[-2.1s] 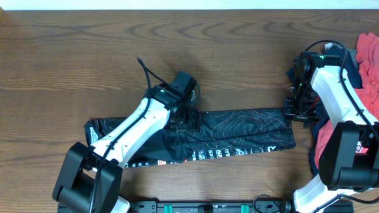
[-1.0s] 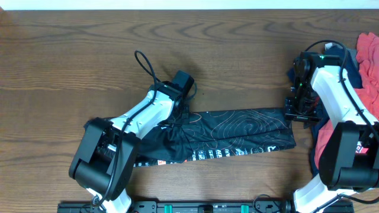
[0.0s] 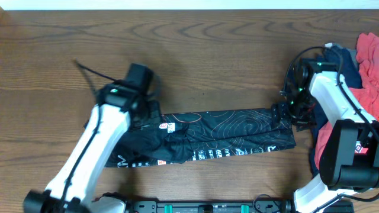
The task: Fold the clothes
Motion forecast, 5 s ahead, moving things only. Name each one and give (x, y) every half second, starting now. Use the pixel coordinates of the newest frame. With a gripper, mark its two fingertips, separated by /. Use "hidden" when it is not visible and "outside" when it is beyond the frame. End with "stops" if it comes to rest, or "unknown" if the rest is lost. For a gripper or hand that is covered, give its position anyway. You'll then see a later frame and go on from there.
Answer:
black printed shirt: (192, 137) (195, 137) (199, 138) (203, 138) (206, 138) (195, 139) (186, 139) stops
robot's left gripper: (147, 122)/(163, 118) (134, 119)/(153, 113) (134, 120)/(153, 114) (134, 122)/(153, 117) (130, 122)/(149, 116) stops
robot's right gripper: (273, 127)/(296, 130) (268, 130)/(291, 131) (271, 131)/(296, 132) (277, 133)/(286, 133) (298, 132)/(298, 132) (258, 125)/(258, 125) (228, 130)/(228, 130) (210, 132)/(218, 130) (215, 131)/(228, 127) (228, 130)/(241, 126) (206, 144)/(216, 139)

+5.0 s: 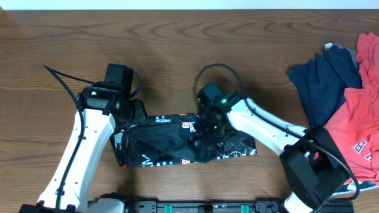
robot's left gripper: (128, 123)/(147, 116) (128, 124)/(146, 117) (128, 124)/(146, 117) (127, 124)/(146, 117) (127, 124)/(146, 117) (127, 124)/(146, 117) (127, 124)/(146, 117) (125, 125)/(148, 118) (111, 135)/(140, 126) (122, 145)/(149, 138) (117, 146)/(144, 140)
robot's right gripper: (206, 144)/(216, 139) (190, 149)/(199, 142) (215, 131)/(225, 127) (193, 148)/(202, 142) (196, 143)/(208, 136) (216, 136)/(228, 132) (195, 144)/(206, 139) (194, 147)/(207, 140) (232, 113)/(251, 111) (236, 113)/(255, 111) (236, 113)/(255, 111)

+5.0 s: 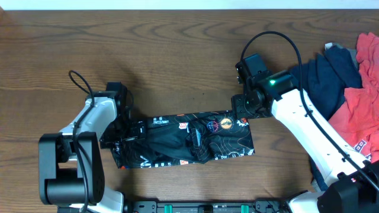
black printed shirt: (182, 140) (182, 140) (182, 140) (181, 141) (180, 143) (178, 144) (178, 144) (183, 139) (184, 136) (181, 136) (173, 138)
robot's left gripper: (117, 146)/(144, 140) (113, 139)/(139, 134) (112, 137)/(139, 132) (120, 138)/(137, 134) (114, 147)/(135, 143) (104, 151)/(132, 142) (108, 161)/(134, 148) (116, 146)/(140, 133) (117, 137)/(142, 128) (129, 131)/(134, 129) (100, 120)/(105, 118)
robot's right gripper: (236, 113)/(255, 111) (236, 113)/(255, 111) (236, 113)/(256, 112) (237, 114)/(256, 112) (240, 113)/(260, 111) (245, 111)/(265, 110) (246, 112)/(267, 111) (246, 112)/(267, 111) (246, 112)/(267, 111) (246, 112)/(267, 112) (262, 107)/(283, 109)

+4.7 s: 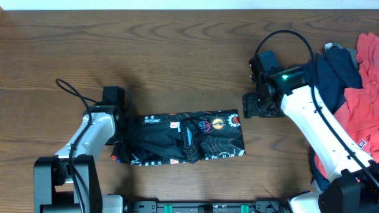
black printed shirt: (178, 138) (170, 138) (170, 138) (169, 138) (164, 141) (150, 134) (163, 136) (175, 137) (185, 138) (193, 137) (201, 137)
robot's left gripper: (123, 136)/(128, 135) (92, 114)/(101, 111) (103, 140)/(124, 131) (119, 137)/(126, 134) (115, 139)/(116, 138) (107, 120)/(108, 120) (132, 121)/(133, 121) (172, 122)/(173, 121) (191, 123)/(192, 123) (211, 125)/(214, 125) (201, 117)/(220, 117)
robot's right gripper: (248, 112)/(268, 111) (270, 107)/(291, 110) (271, 108)/(293, 110) (271, 108)/(293, 110) (271, 108)/(293, 111) (271, 108)/(293, 111) (270, 107)/(294, 110) (270, 107)/(293, 110) (270, 107)/(293, 110) (270, 107)/(293, 110) (252, 105)/(274, 105)

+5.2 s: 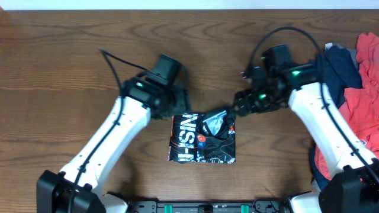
black printed shirt: (203, 137) (203, 137) (203, 137) (210, 144) (214, 147) (216, 149) (214, 151) (214, 142) (214, 136) (214, 136) (210, 128)
robot's left gripper: (173, 107)/(192, 103) (167, 116)/(185, 111) (170, 125)/(188, 120) (170, 124)/(189, 119) (172, 123)/(190, 119) (181, 112)/(199, 111) (191, 125)/(207, 127) (183, 145)/(196, 145) (184, 107)/(210, 106) (198, 110)/(219, 112) (204, 109)/(204, 109)
robot's right gripper: (231, 111)/(251, 107) (199, 136)/(217, 126) (202, 144)/(213, 139) (226, 157)/(226, 157) (245, 165)/(247, 166) (246, 152)/(251, 154) (228, 163)/(236, 163) (234, 132)/(242, 134) (241, 125)/(256, 126) (249, 119)/(267, 121) (251, 121)/(269, 123)

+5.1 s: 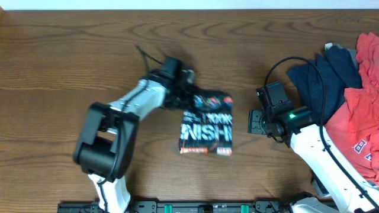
black printed shirt: (206, 122) (106, 75) (71, 81) stops
robot's left gripper: (192, 101)/(193, 101) (77, 63)/(79, 61) (57, 89)/(73, 69) (137, 110)/(161, 102) (130, 125)/(159, 120) (107, 133)/(143, 142) (103, 154)/(139, 163) (108, 170)/(141, 176) stops
robot's right gripper: (252, 122)/(271, 124) (253, 123)/(272, 125) (247, 115)/(272, 117) (249, 112)/(277, 118) (271, 110)/(305, 115) (286, 143)/(321, 146) (285, 151)/(320, 155) (285, 124)/(322, 123) (269, 121)/(301, 117) stops

